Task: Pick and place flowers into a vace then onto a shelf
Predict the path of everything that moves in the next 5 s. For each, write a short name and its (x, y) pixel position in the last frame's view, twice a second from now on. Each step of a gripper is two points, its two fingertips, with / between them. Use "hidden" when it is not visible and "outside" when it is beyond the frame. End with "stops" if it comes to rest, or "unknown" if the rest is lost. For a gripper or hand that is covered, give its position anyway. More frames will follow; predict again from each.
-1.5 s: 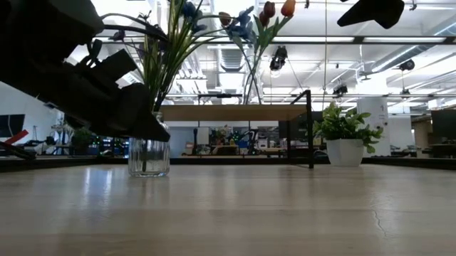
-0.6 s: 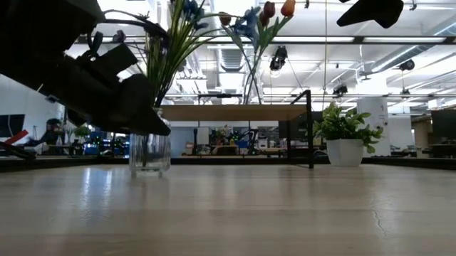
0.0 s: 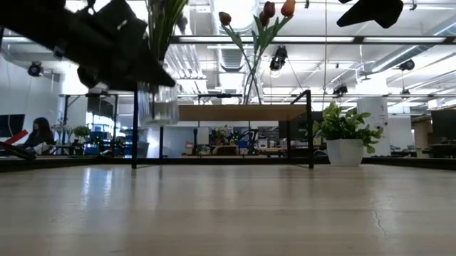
clear glass vase: (157, 95) (166, 81) (175, 68) (180, 65) (184, 75) (192, 79) (193, 87) (192, 90) stops
blue and purple flower bouquet: (168, 10) (172, 6) (176, 3) (180, 3) (187, 12) (199, 23) (201, 35) (201, 39) stops
robot's left gripper: (157, 94)/(172, 88) (163, 61)/(178, 53) (172, 52)/(187, 46) (176, 62)/(192, 58) (175, 73)/(190, 69) (186, 69)/(200, 68) (188, 81)/(203, 81) (187, 85)/(202, 85) (187, 87)/(202, 86) (186, 88)/(201, 88) (185, 92)/(200, 92)

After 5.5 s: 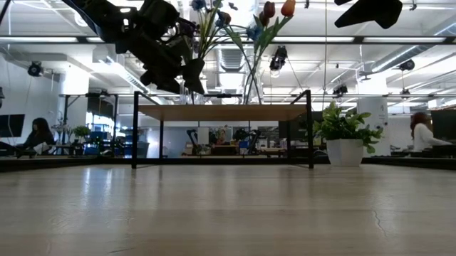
robot's left gripper: (186, 91)/(202, 91) (185, 92)/(201, 92) (186, 93)/(201, 92) (183, 93)/(202, 92) (178, 84)/(197, 82) (177, 65)/(195, 59) (158, 45)/(165, 17) outside outside (123, 19)/outside (119, 23)/outside
robot's right gripper: (338, 5)/(338, 25) (338, 5)/(338, 25) (338, 5)/(338, 25) (338, 5)/(338, 25) (338, 5)/(338, 25) (338, 5)/(338, 25) outside/(342, 11) outside outside outside outside/(363, 18)

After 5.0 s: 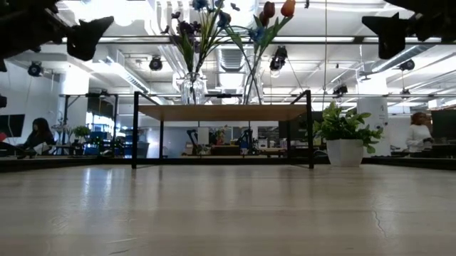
robot's left gripper: (119, 23)/outside (121, 34)/(93, 5) (123, 69)/(98, 39) (120, 60)/(90, 35) (114, 78)/(79, 52) (115, 89)/(80, 65) (115, 97)/(80, 74) (114, 99)/(80, 77) stops
robot's right gripper: outside/(363, 18) (375, 26)/(359, 44) (360, 53)/(352, 68) (362, 47)/(353, 63) (359, 53)/(352, 69) (358, 57)/(352, 73) stops

